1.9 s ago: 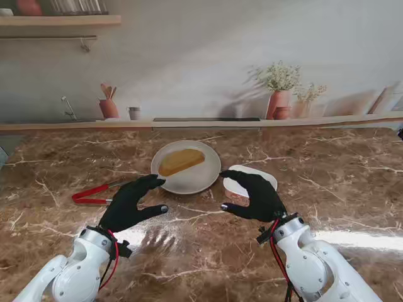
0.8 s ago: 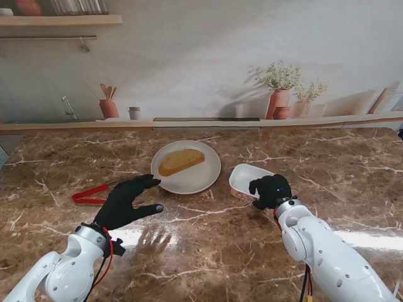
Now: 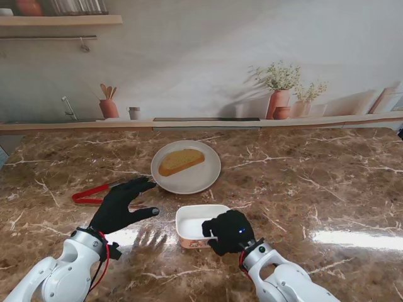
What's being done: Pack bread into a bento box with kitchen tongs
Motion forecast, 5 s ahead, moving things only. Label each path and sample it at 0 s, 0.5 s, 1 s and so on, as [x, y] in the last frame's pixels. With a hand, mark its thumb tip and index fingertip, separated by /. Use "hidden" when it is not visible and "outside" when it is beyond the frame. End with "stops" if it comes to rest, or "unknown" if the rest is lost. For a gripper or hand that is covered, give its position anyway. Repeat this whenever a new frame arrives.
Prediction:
white bento box: [203, 226] [193, 233] stops
red-handled metal tongs: [107, 193] [107, 193] [107, 193] [107, 193] [107, 193] [107, 193] [107, 195] [107, 191] [105, 183] [122, 171] [134, 165]
left robot hand: [157, 211]/[155, 184] [154, 212]/[151, 185] [129, 212]/[129, 181] [104, 211]/[107, 177] [95, 212]/[102, 178] [97, 215]/[106, 182] [102, 211]/[107, 185] [102, 204]/[104, 182] [99, 195]/[100, 175] [113, 181]/[113, 162] [129, 174]/[127, 157]
right robot hand: [209, 242]/[207, 234] [191, 259]/[191, 243] [201, 244]/[202, 225] [210, 230]/[213, 207] [213, 225]/[217, 201] [213, 227]/[218, 203] [213, 229]/[218, 207] [215, 228]/[220, 208] [218, 227]/[224, 207] [222, 225]/[228, 206] [223, 223]/[230, 205]

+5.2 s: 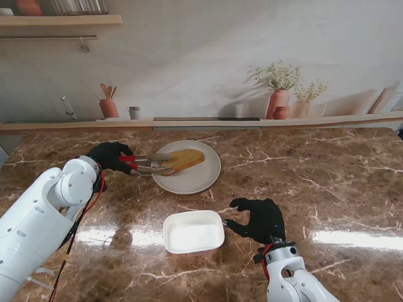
red-handled metal tongs: [139, 164] [140, 164] [144, 165] [146, 164] [147, 164] [149, 166] [150, 167] [150, 170] [150, 172] stops
slice of bread: [181, 161] [181, 161] [183, 160] [185, 159] [185, 159] [185, 158] [185, 158] [185, 158] [185, 158] [187, 157] [189, 157]
left robot hand: [135, 172]/[132, 155] [136, 173]/[131, 155] [140, 174]/[135, 157] [142, 174]/[138, 157] [145, 174]/[139, 157] [149, 178]/[142, 160] [152, 178]/[143, 161] [151, 181]/[143, 164] [153, 183]/[145, 167] stops
right robot hand: [224, 222]/[231, 205] [224, 222]/[232, 206] [224, 222]/[232, 206] [224, 222]/[232, 207] [224, 223]/[230, 208] [224, 223]/[230, 210] [224, 223]/[230, 212] [223, 224]/[229, 213] stops

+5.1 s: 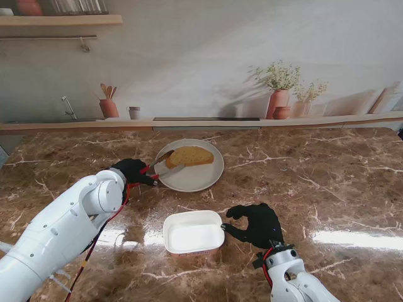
red-handled metal tongs: [154, 171] [154, 171] [150, 166] [148, 165] [143, 168] [140, 174] [143, 196] [137, 221] [137, 234] [138, 238] [135, 241]
slice of bread: [189, 157] [190, 157] [189, 152] [190, 150] [187, 152] [187, 156] [192, 176] [190, 197] [190, 212] [191, 220] [188, 226]
left robot hand: [157, 183]/[147, 166] [157, 184]/[146, 167] [155, 176]/[143, 162] [154, 175]/[141, 161] [148, 181]/[136, 166] [144, 189]/[132, 173] [144, 215]/[133, 196] [139, 241]/[126, 220] [137, 254]/[125, 231] [137, 258]/[126, 235] [133, 260]/[123, 238]
right robot hand: [222, 226]/[227, 215] [222, 226]/[227, 215] [221, 226]/[227, 216] [221, 226]/[227, 215] [223, 224]/[229, 213] [225, 223]/[231, 212] [238, 213]/[245, 203] [240, 210]/[248, 200] [239, 211]/[246, 201] stops

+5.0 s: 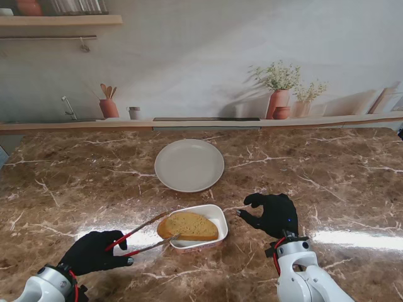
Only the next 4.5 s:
red-handled metal tongs: [135, 241] [125, 230] [108, 213] [98, 207] [100, 210] [103, 212] stops
left robot hand: [133, 260]/[123, 238] [125, 250]/[116, 229] [111, 230]/[99, 214] [103, 222]/[89, 209] [106, 221]/[90, 210] [107, 222]/[90, 211] [107, 221]/[91, 204] [120, 213]/[109, 186] [149, 211]/[144, 180] [161, 208]/[158, 180]
right robot hand: [237, 212]/[245, 203] [238, 212]/[245, 203] [239, 212]/[247, 202] [241, 211]/[248, 202] [241, 210]/[249, 200] [242, 209]/[249, 199] [243, 208]/[251, 198] [245, 205]/[252, 193] [242, 204]/[247, 185] [236, 205]/[240, 181]

